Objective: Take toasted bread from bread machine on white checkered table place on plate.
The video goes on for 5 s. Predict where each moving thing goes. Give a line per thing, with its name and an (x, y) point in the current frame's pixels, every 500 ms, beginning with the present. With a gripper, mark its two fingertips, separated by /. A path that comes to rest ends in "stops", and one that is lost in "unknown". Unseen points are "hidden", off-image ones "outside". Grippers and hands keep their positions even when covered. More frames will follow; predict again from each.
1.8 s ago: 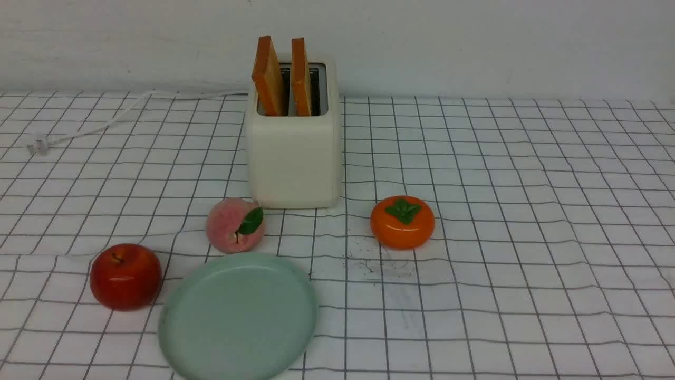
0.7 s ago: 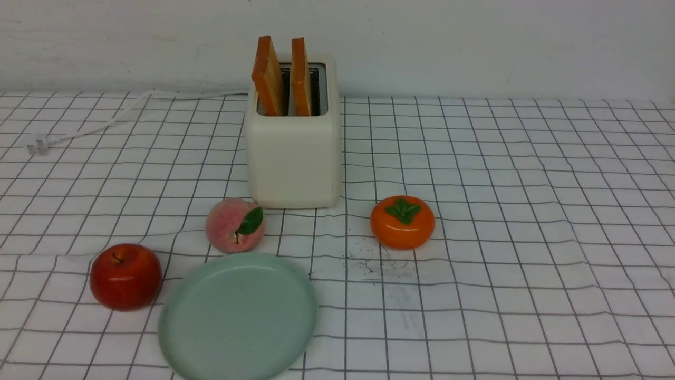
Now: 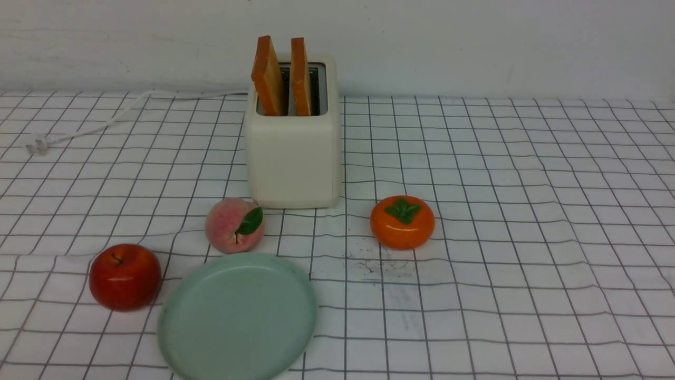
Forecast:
toast slice: (269, 81) (269, 81) (269, 81) (269, 81) (269, 81) (269, 81) (269, 81) (269, 81) (271, 80) (269, 60) (258, 159)
robot's left gripper: outside (42, 271)/(42, 271) (149, 135)/(149, 135) (211, 122)/(211, 122) (205, 125)/(205, 125) (202, 105)/(202, 105) (215, 98)/(237, 97) (250, 67)/(280, 63) (261, 81)/(283, 79) (265, 56)/(273, 56) outside

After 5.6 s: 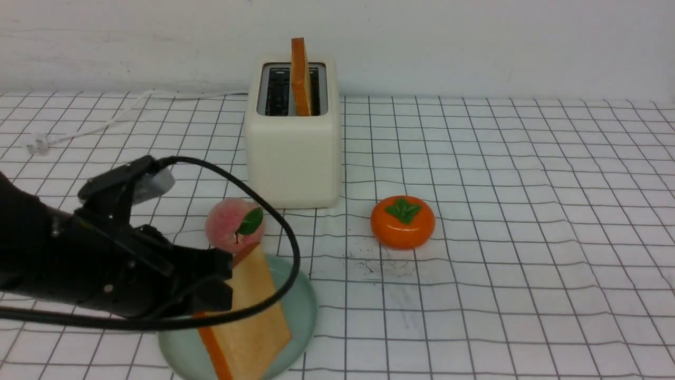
toast slice: (243, 315) (249, 313) (223, 326) (229, 327) stops
toast slice: (301, 81) (301, 81) (301, 81) (301, 81) (301, 81) (301, 81) (301, 81) (301, 70) (299, 46) (268, 132) (236, 217)
robot's left gripper: (217, 301)/(226, 299) (214, 302)/(236, 298) (160, 238)/(217, 239) (33, 173)/(33, 173) outside outside outside outside outside outside outside
robot's right gripper: outside outside outside (654, 302)/(656, 301) (412, 198)/(414, 197) (290, 85)/(332, 73) (285, 78)/(320, 68) (297, 73)/(308, 70) (289, 11)/(300, 8) outside (239, 233)/(250, 228)

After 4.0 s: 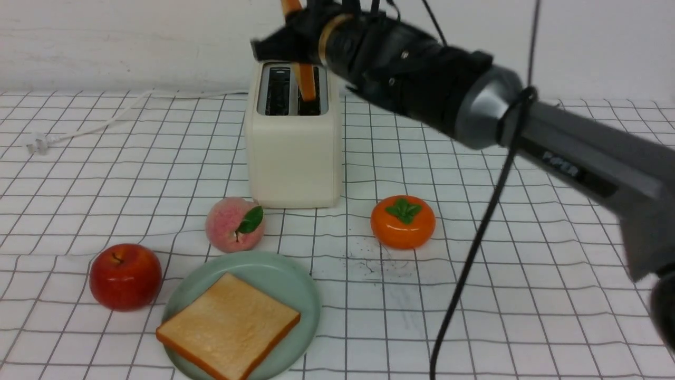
toast slice: (299, 46) (268, 132) (236, 217) (205, 302) (234, 304) (260, 317) stops
robot's right gripper: (289, 11)/(300, 8) outside (239, 233)/(250, 228) (214, 260)/(223, 259) (238, 264)/(254, 264) (302, 262)/(333, 262) (474, 206)/(481, 203) outside (670, 355)/(673, 354) outside outside

